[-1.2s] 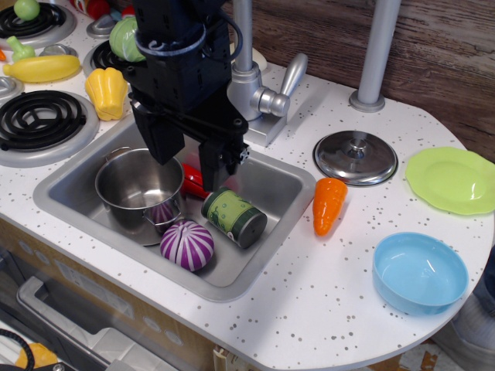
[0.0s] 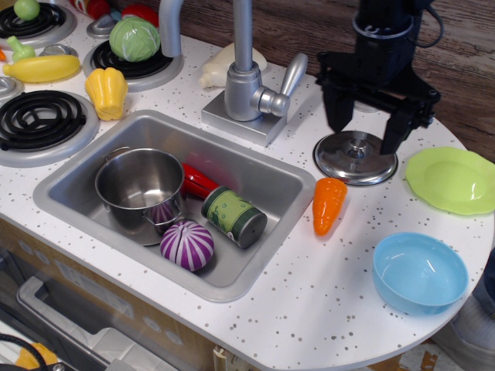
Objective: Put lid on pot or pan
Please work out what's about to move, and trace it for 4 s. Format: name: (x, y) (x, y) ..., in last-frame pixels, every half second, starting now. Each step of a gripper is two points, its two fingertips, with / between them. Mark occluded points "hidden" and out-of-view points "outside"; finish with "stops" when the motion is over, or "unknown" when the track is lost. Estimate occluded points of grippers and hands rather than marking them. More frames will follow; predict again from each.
round steel lid: (356, 158) (356, 158) (356, 158) (355, 157) (354, 156) (340, 132) (278, 125) (173, 159) (146, 155)
black robot gripper: (339, 129)/(388, 152) (338, 131)/(383, 151) (335, 130)/(376, 149) (334, 137)/(371, 155) (341, 146)/(367, 158) (334, 120)/(350, 128) (272, 111)/(289, 118) (167, 145)/(182, 153) (142, 142)/(154, 150)

